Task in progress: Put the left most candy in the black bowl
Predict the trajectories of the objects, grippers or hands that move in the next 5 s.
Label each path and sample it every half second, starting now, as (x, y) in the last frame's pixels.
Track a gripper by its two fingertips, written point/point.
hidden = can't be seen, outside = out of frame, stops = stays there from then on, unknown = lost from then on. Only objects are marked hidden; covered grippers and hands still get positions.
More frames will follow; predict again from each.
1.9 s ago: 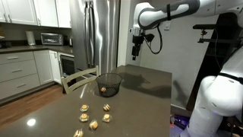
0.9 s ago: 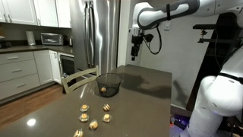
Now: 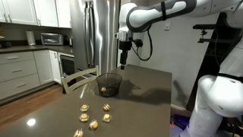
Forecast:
gripper: (125, 64)/(123, 69) (119, 70)/(119, 77) (116, 76)/(116, 83) (113, 85)/(114, 91) (110, 91)/(111, 99) (107, 91)/(108, 100) (110, 94)/(111, 103) (108, 96)/(109, 105) (106, 99)/(107, 109) (106, 102)/(107, 110) (106, 105)/(107, 109)

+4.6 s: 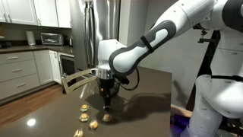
wrapped striped candy: (107, 108) (107, 108) (107, 108) (106, 102) (109, 94) (109, 89) (109, 86) (109, 81) (106, 87) (104, 92) (104, 92)
gripper: (106, 103)/(107, 110) (106, 105)/(106, 109) (106, 106)/(106, 109) (105, 100)/(105, 103) (107, 92)/(108, 93) (108, 87)/(108, 88) (109, 84)/(109, 85) (108, 79)/(108, 79) (110, 75)/(109, 76) (110, 71)/(108, 76) (109, 68)/(107, 74)

